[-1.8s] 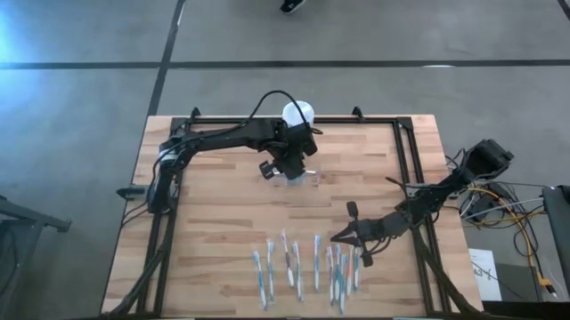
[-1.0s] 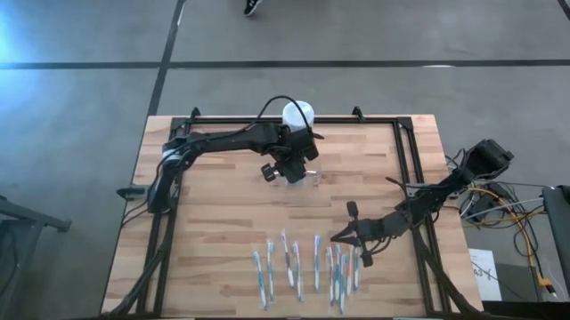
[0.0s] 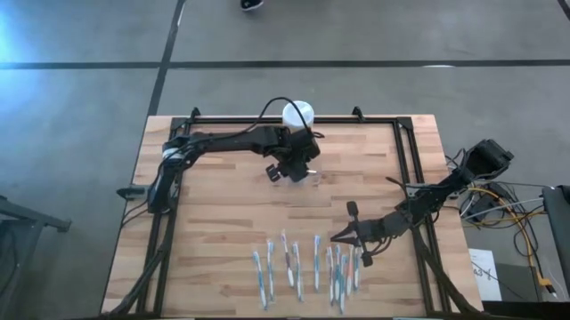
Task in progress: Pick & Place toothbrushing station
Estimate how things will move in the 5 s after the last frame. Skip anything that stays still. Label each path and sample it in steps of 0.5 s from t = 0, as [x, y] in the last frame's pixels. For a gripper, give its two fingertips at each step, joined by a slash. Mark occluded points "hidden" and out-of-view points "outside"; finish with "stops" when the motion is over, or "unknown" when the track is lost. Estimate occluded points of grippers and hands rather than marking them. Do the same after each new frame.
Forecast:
robot's left gripper: [305, 164]/[297, 170] [299, 154]/[293, 162] [266, 178]/[266, 178] [255, 175]/[255, 175] [262, 175]/[262, 175] [266, 174]/[266, 174] [266, 179]/[266, 179] [247, 188]/[247, 188] [238, 197]/[238, 198] stops
robot's right gripper: [330, 240]/[330, 240] [330, 239]/[330, 238] [323, 211]/[324, 210] [312, 196]/[312, 196] [314, 186]/[314, 185] [314, 182]/[314, 182] [310, 190]/[311, 190] [333, 206]/[333, 205] [373, 241]/[373, 241] [367, 262]/[368, 262] [355, 250]/[365, 246]

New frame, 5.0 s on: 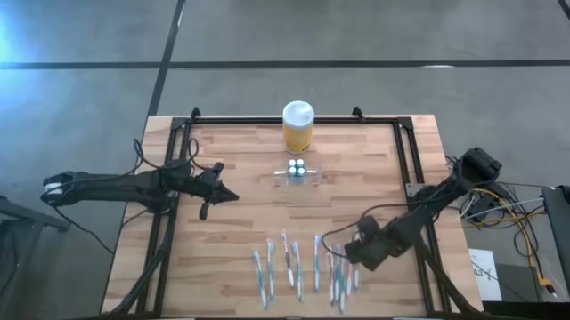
blue and white toothbrush: [357, 262] [362, 259] [357, 243] [337, 204] [321, 176] [312, 163] [309, 161] stops
robot's right gripper: [355, 250]/[365, 246] [357, 249]/[363, 245] [356, 237]/[357, 237] [334, 199]/[334, 199] [323, 157]/[323, 157] [308, 146]/[308, 146] [308, 151]/[308, 151] [310, 156]/[310, 156] [317, 157]/[322, 152] [331, 185]/[333, 181] [343, 224]/[343, 222]

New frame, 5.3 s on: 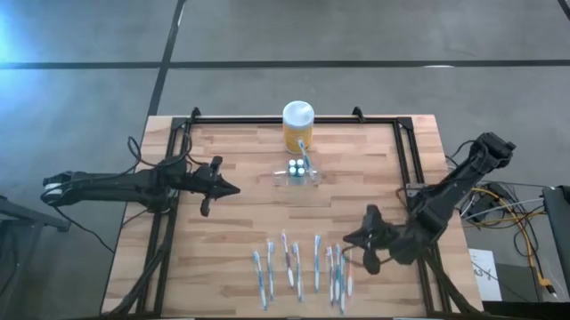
orange and white toothbrush: [350, 268] [350, 268] [350, 268] [350, 268] [350, 268] [350, 268] [350, 268] [350, 266] [349, 265] [337, 247] [317, 218]
robot's right gripper: [344, 240]/[344, 240] [346, 258]/[346, 258] [350, 263]/[350, 263] [356, 268]/[361, 261] [352, 262]/[361, 254] [348, 260]/[357, 252] [351, 255]/[359, 248] [355, 252]/[358, 249] [353, 247]/[353, 246] [334, 234]/[334, 234] [314, 219]/[314, 219]

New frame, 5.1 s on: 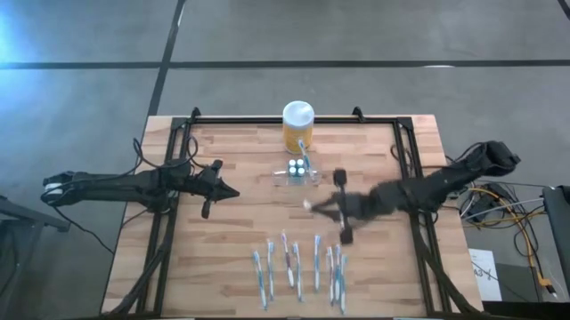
orange and white toothbrush: [313, 212] [311, 164] [313, 156] [313, 159] [313, 162] stops
robot's left gripper: [239, 194]/[239, 194] [239, 195]/[239, 196] [239, 196]/[239, 196] [239, 196]/[239, 196] [239, 196]/[239, 196] [239, 196]/[239, 196] [239, 196]/[239, 196] [239, 196]/[239, 196] [239, 191]/[239, 191] [240, 186]/[240, 187] [240, 182]/[240, 182]
robot's right gripper: [308, 207]/[308, 207] [305, 155]/[305, 155] [310, 145]/[310, 145] [311, 149]/[311, 149] [312, 154]/[312, 154] [311, 156]/[312, 156] [314, 154]/[319, 147] [343, 168]/[345, 160] [352, 181]/[352, 181] [356, 181]/[356, 181] [354, 187]/[354, 187]

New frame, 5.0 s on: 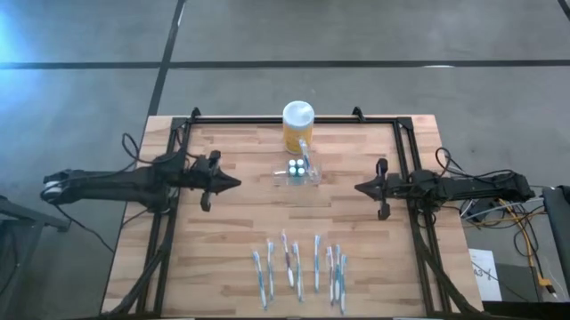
blue and white toothbrush: [260, 281] [260, 281] [260, 281] [260, 281] [260, 281] [259, 281] [256, 281] [252, 282] [249, 282] stops
robot's left gripper: [240, 182]/[240, 182] [235, 181]/[235, 181] [240, 231]/[240, 231] [256, 264]/[256, 264] [258, 271]/[266, 278] [256, 266]/[265, 273] [246, 262]/[254, 271] [249, 266]/[258, 275] [249, 267]/[258, 275] [249, 268]/[258, 276] [248, 266]/[254, 272]

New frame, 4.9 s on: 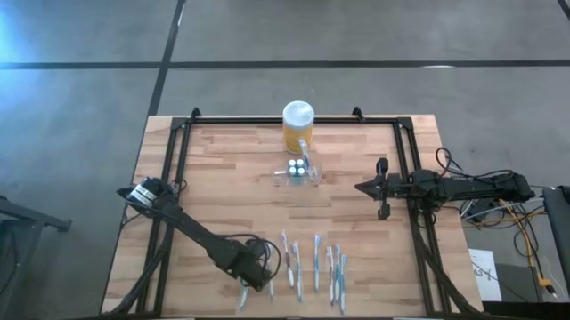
blue and white toothbrush: [248, 282] [243, 270] [248, 242] [243, 205] [237, 195] [237, 189] [260, 161] [273, 156] [283, 159] [286, 165] [286, 163]
robot's left gripper: [248, 266]/[255, 273] [249, 266]/[250, 267] [255, 235]/[255, 235] [245, 204]/[245, 205] [239, 194]/[239, 194] [236, 191]/[236, 191] [258, 156]/[258, 156] [281, 140]/[281, 140] [285, 153]/[285, 153] stops

